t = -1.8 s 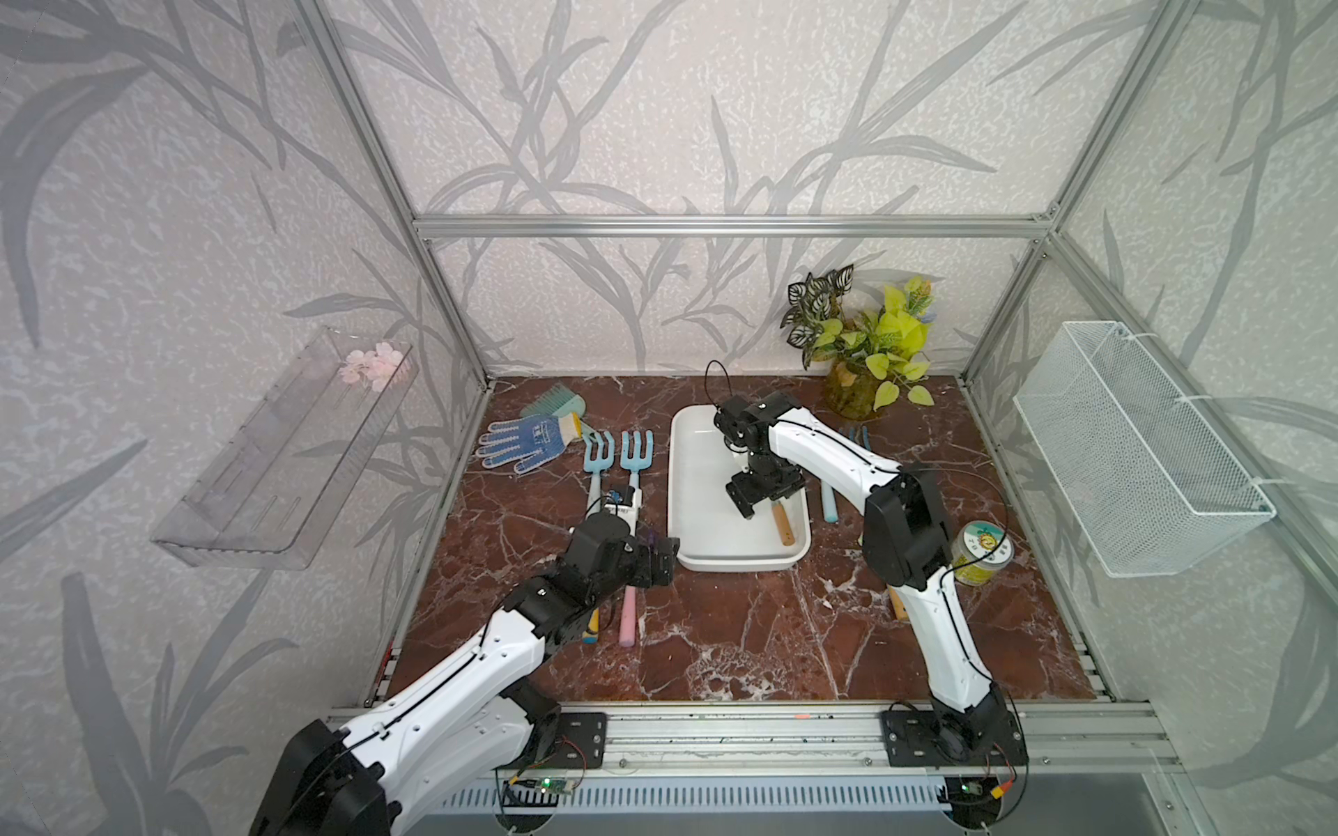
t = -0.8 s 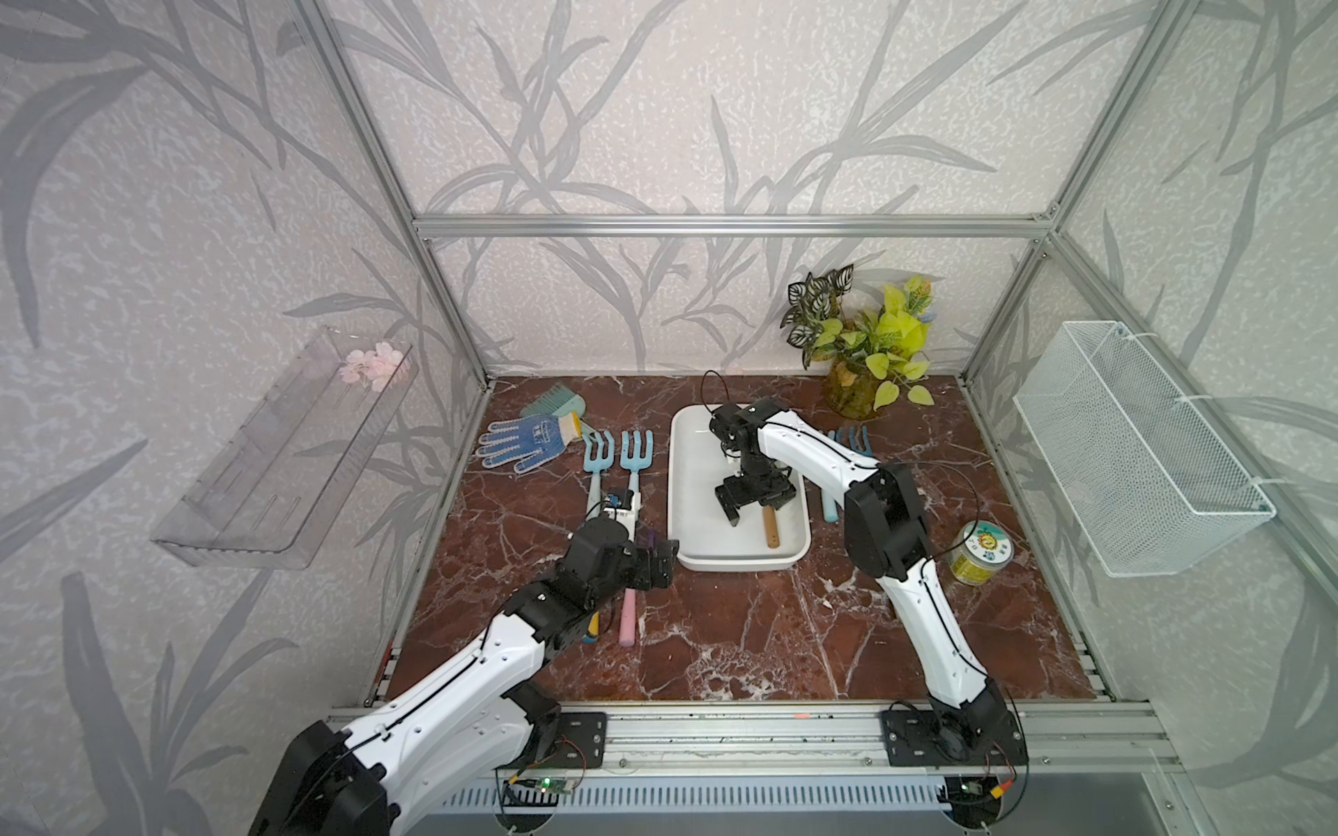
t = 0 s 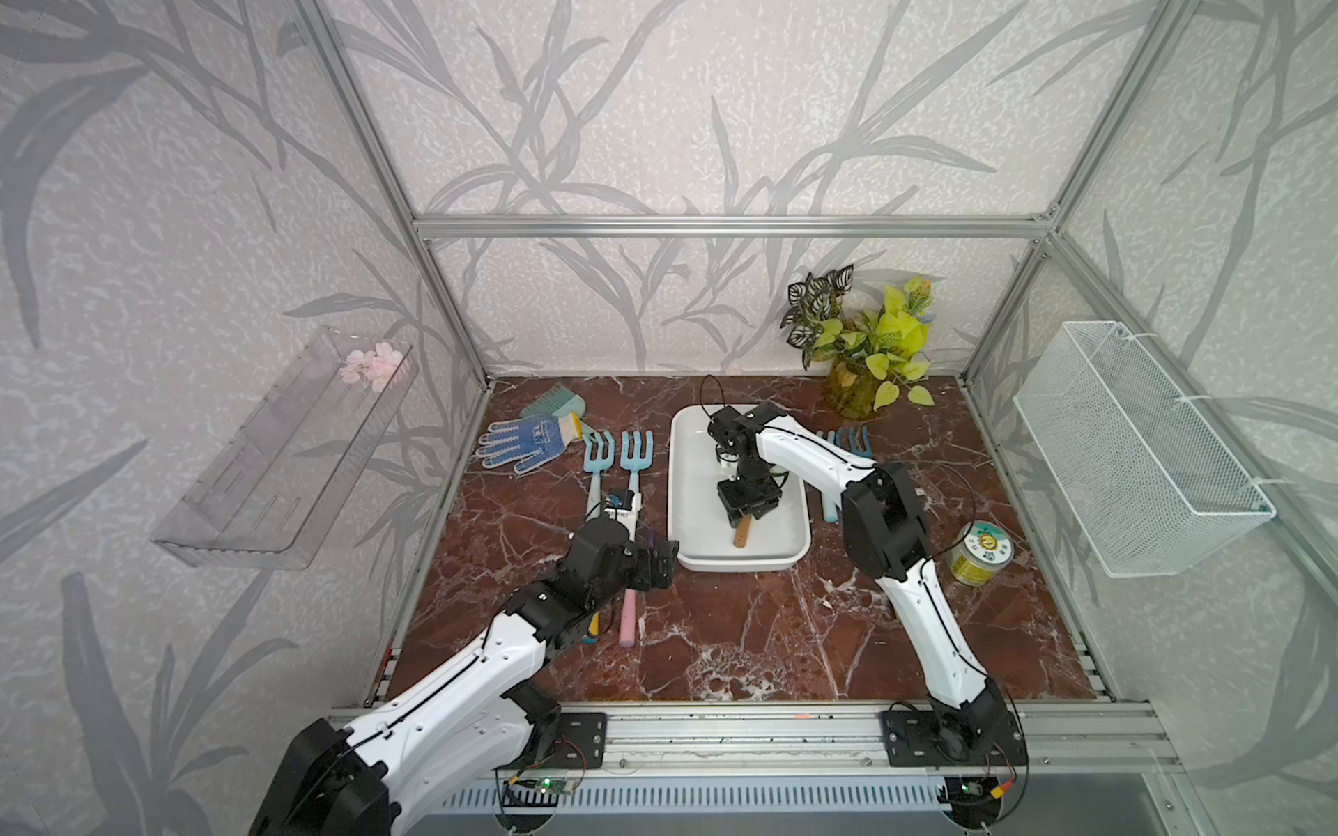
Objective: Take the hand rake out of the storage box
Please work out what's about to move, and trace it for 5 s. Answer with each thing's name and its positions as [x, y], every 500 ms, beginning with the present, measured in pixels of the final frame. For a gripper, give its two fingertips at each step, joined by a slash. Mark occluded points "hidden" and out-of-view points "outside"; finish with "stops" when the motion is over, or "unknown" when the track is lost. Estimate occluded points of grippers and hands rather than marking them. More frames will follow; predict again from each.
green hand rake with wooden handle: [753, 502] [730, 510] [730, 510] [730, 510] [730, 510] [728, 510] [727, 510] [726, 495] [754, 490] [802, 497] [843, 511]
robot's right gripper: [731, 526]/[753, 519] [729, 529]/[748, 520] [725, 520]/[756, 499] [720, 524]/[746, 505] [723, 523]/[744, 509] [727, 522]/[740, 514] [730, 521]/[740, 515] [726, 512]/[737, 507] [732, 485]/[743, 482] [783, 490]/[795, 487] [842, 522]/[857, 518]

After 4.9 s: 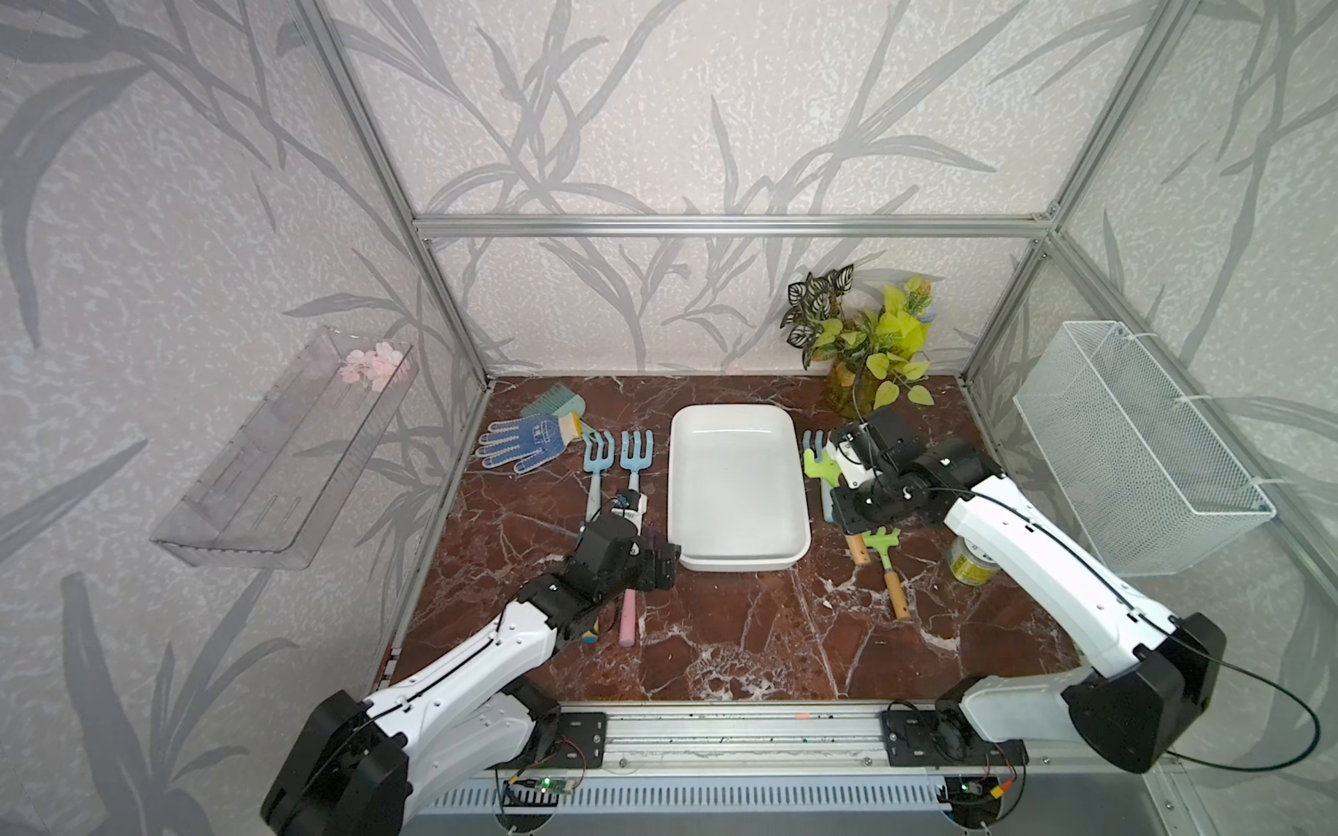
green hand rake with wooden handle: [840, 504] [852, 540] [858, 571] [846, 578] stops
robot's left gripper: [630, 544]/[679, 551] [630, 544]/[678, 551] [630, 544]/[678, 551] [630, 544]/[678, 551] [631, 543]/[679, 550] [631, 542]/[679, 549] [625, 541]/[676, 547] [575, 505]/[632, 505] [520, 491]/[574, 486] [526, 497]/[577, 491] [532, 493]/[584, 488]
robot's right gripper: [835, 516]/[850, 512] [857, 553]/[872, 549] [857, 587]/[872, 583] [842, 595]/[856, 592] [840, 590]/[853, 588] [837, 585]/[851, 583] [831, 583]/[871, 579] [852, 525]/[905, 524] [863, 500]/[917, 495] [867, 490]/[918, 488] [865, 488]/[916, 485]

